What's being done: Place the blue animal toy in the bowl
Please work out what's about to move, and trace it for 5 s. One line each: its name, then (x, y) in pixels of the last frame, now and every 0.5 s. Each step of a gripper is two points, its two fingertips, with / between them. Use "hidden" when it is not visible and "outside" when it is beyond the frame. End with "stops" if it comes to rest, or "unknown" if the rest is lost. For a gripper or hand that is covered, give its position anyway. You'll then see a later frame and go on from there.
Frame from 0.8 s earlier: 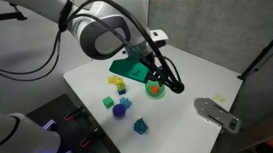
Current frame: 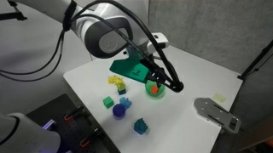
teal blue animal toy: (141, 125) (141, 125) (141, 125) (141, 125) (141, 125) (142, 124) (144, 119) (152, 102) (156, 88) (157, 83) (156, 88)
gripper: (158, 87)/(142, 81) (154, 96)/(140, 87) (149, 109)/(136, 100) (147, 120)/(135, 111) (146, 126)/(135, 117) (144, 127)/(139, 123) (145, 118)/(142, 116) (153, 101)/(149, 99) (157, 86)/(154, 85) (157, 82)/(154, 81) (158, 83)/(153, 81)

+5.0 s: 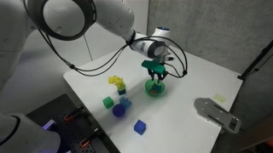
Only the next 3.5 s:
gripper: (158, 83)/(153, 81) (159, 87)/(149, 81) (158, 89)/(147, 83) (154, 88)/(142, 81) (144, 87)/(133, 79) (132, 83)/(121, 75) (118, 77)/(107, 70) (113, 75)/(102, 68)

